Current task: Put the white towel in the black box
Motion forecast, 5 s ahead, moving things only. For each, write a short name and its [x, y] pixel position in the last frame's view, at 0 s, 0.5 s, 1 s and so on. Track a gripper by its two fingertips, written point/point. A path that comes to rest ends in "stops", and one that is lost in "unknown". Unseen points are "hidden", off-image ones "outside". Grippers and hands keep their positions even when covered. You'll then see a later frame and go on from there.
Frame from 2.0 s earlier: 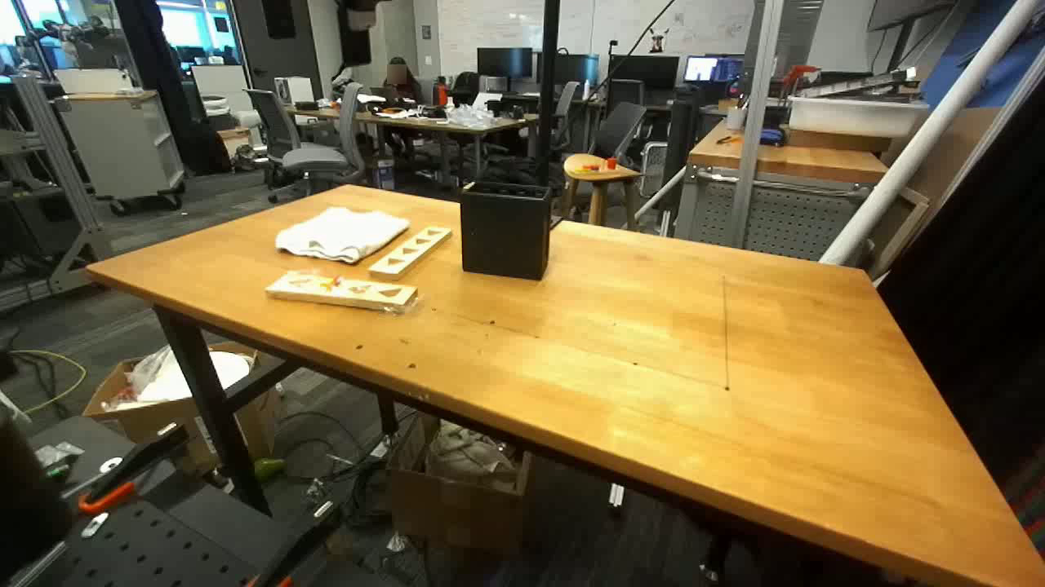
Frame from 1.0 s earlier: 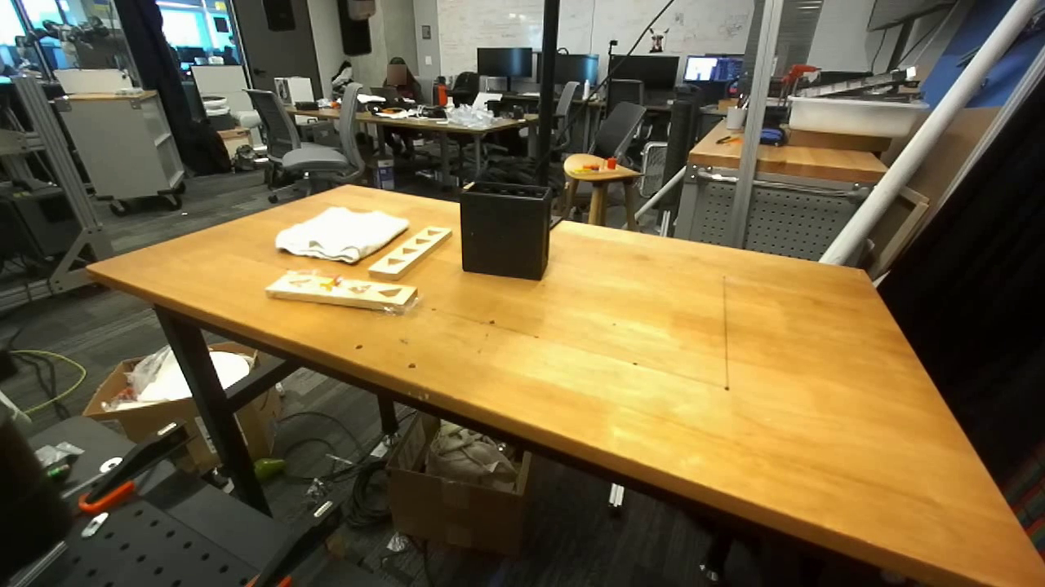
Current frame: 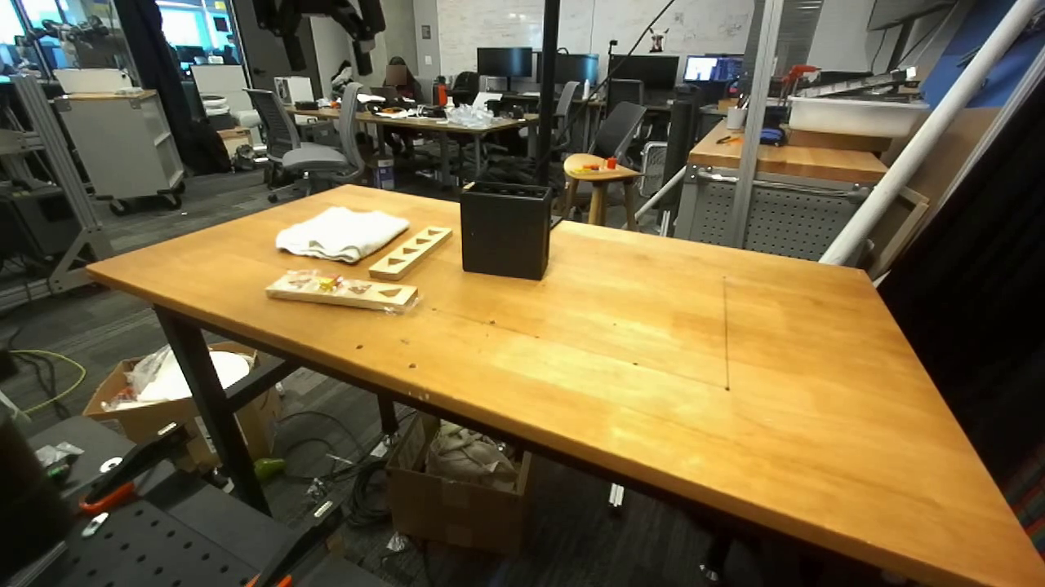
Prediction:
white towel: [341, 235] [341, 235] [341, 235] [341, 235] [341, 235] [341, 235] [345, 234] [351, 233] [359, 230] [379, 213] [413, 179]
gripper: [365, 74]/[303, 72] [359, 97]/[301, 98] [356, 121]/[302, 123] [370, 159]/[319, 159] [375, 200]/[326, 200] [380, 228]/[333, 227] [390, 238]/[345, 237] [390, 234]/[366, 234] [390, 220]/[386, 220] [395, 186]/[390, 186] [400, 138]/[395, 138]

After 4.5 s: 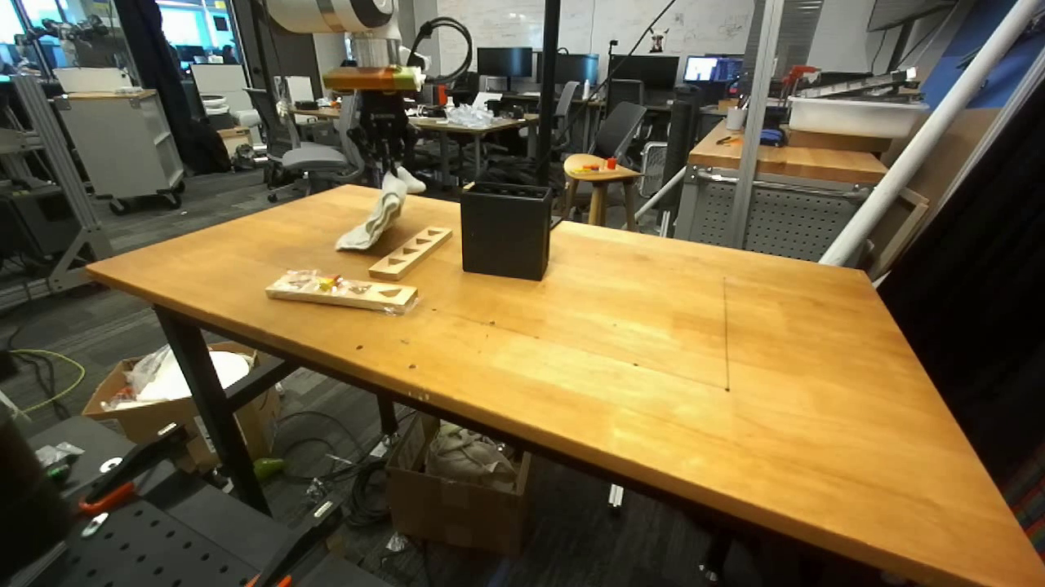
white towel: [380, 212] [416, 177] [451, 142] [488, 114] [516, 101] [515, 123] [515, 145] [515, 161] [516, 178] [516, 185] [517, 187]
gripper: [395, 183]/[391, 183] [401, 135]/[396, 136] [453, 95]/[448, 96] [529, 45]/[523, 46] [533, 43]/[527, 44] [538, 75]/[532, 76] [521, 103]/[516, 103] [505, 130]/[500, 130] [505, 160]/[500, 160] [523, 179]/[518, 178] [512, 185]/[507, 184]

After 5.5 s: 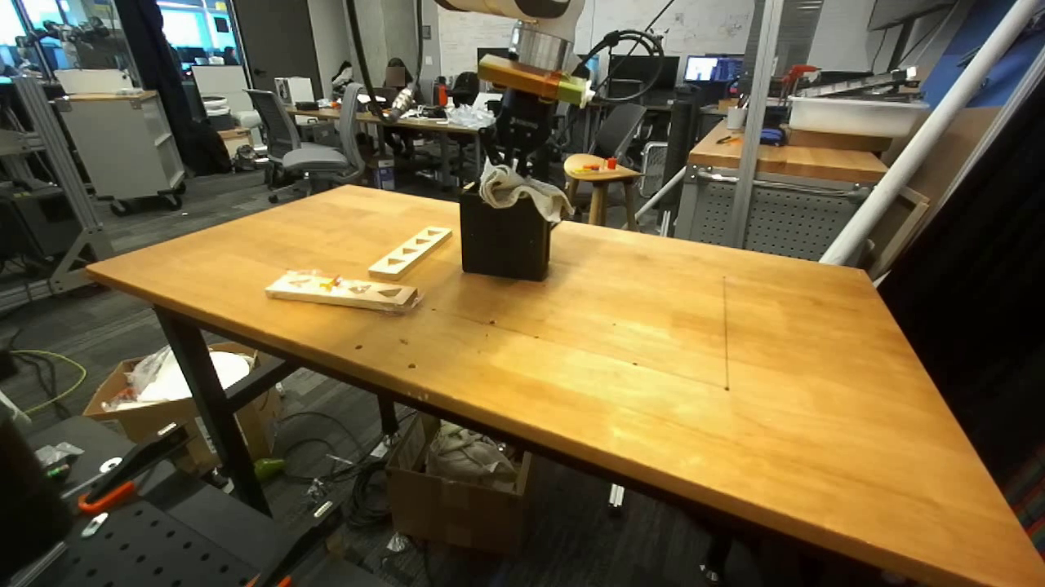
black box: [505, 232] [503, 233] [504, 238] [511, 240] [517, 241] [522, 242] stops
gripper: [512, 200]/[507, 199] [506, 213]/[501, 211] [500, 232]/[495, 230] [525, 228]/[507, 223] [553, 184]/[510, 178] [545, 155]/[525, 153] [528, 152]/[525, 152] [512, 174]/[510, 174] [506, 183]/[503, 182] [509, 199]/[506, 198] [516, 214]/[514, 213]

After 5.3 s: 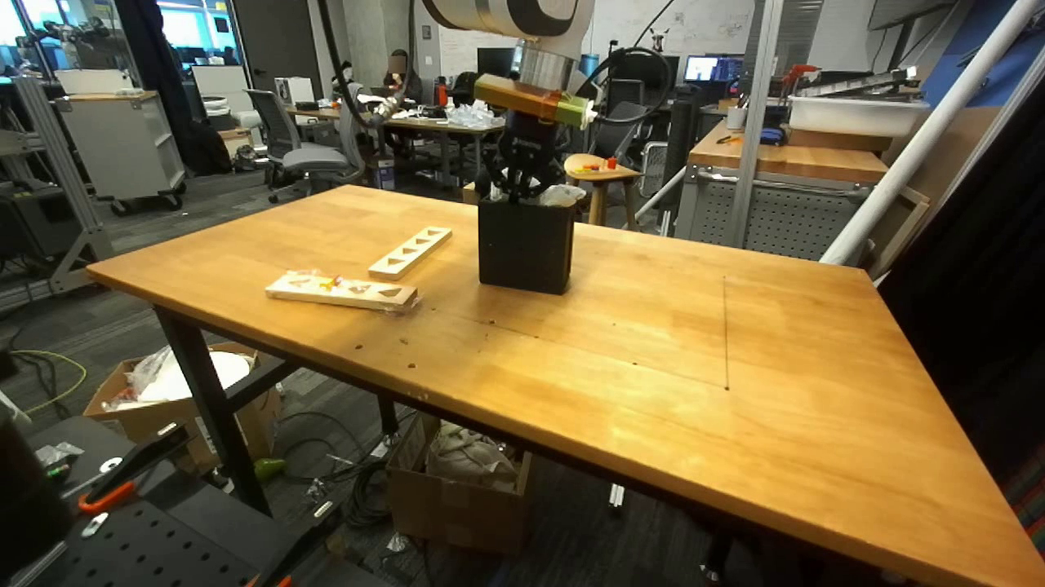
gripper: [513, 223]/[510, 222] [502, 239]/[499, 238] [497, 234]/[495, 233] [514, 177]/[511, 177] [500, 145]/[498, 145] [505, 140]/[502, 140] [505, 146]/[502, 146] [525, 139]/[523, 139] [526, 153]/[524, 153] [518, 170]/[517, 170] [519, 183]/[517, 183]

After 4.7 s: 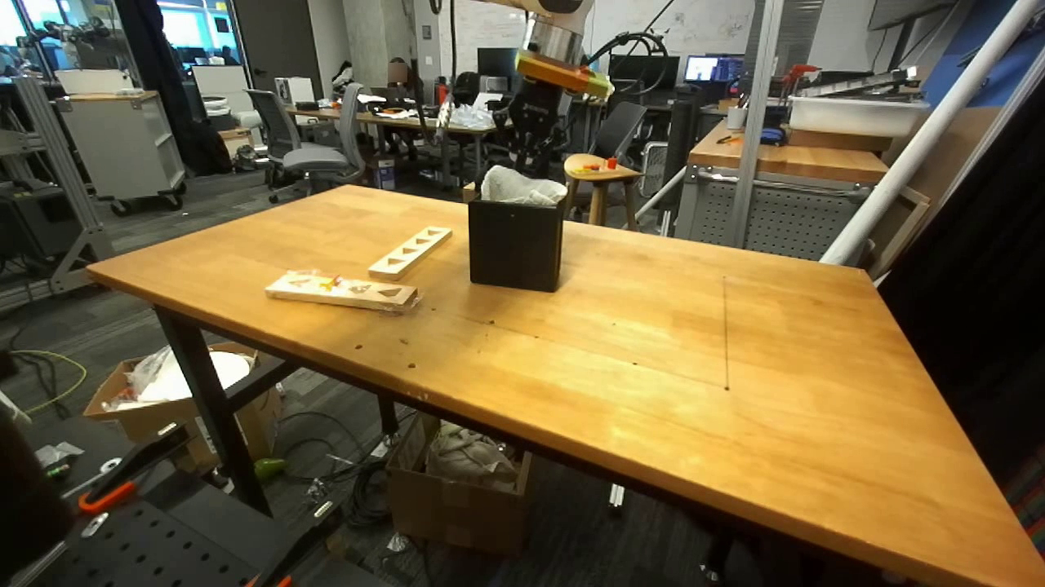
gripper: [519, 179]/[516, 178] [521, 184]/[519, 183] [530, 187]/[528, 187] [526, 191]/[524, 190] [521, 185]/[518, 184] [510, 193]/[509, 192] [505, 193]/[504, 193] [512, 186]/[509, 186] [506, 197]/[504, 196] [504, 199]/[501, 199] [498, 217]/[495, 216]

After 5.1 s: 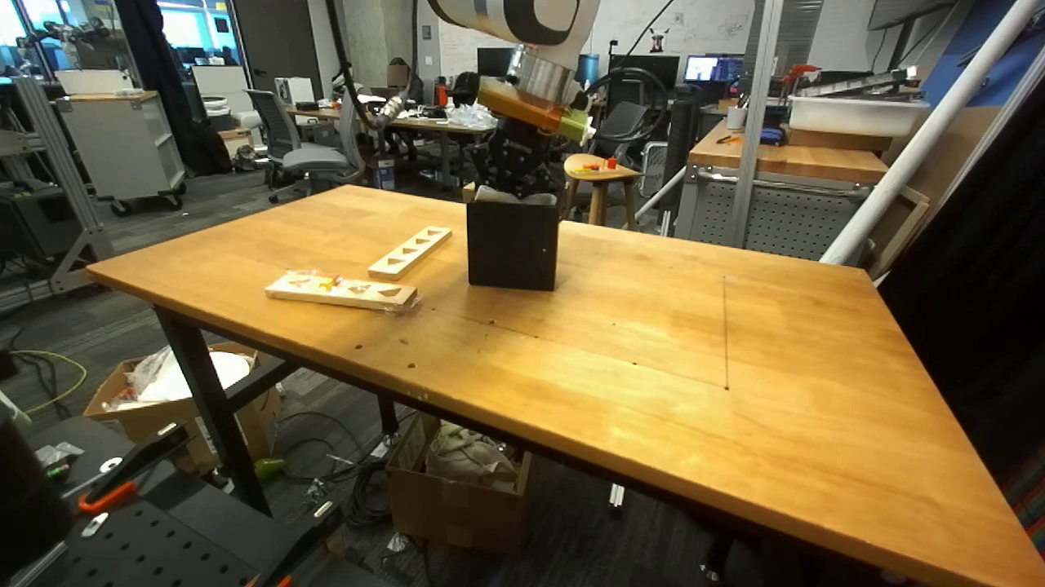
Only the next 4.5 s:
gripper: [497, 221]/[494, 220] [491, 239]/[489, 238] [482, 247]/[480, 246] [482, 248]/[480, 247] [495, 220]/[492, 219] [506, 182]/[503, 182] [506, 178]/[503, 178] [522, 184]/[519, 183] [516, 206]/[513, 206] [505, 240]/[503, 239]

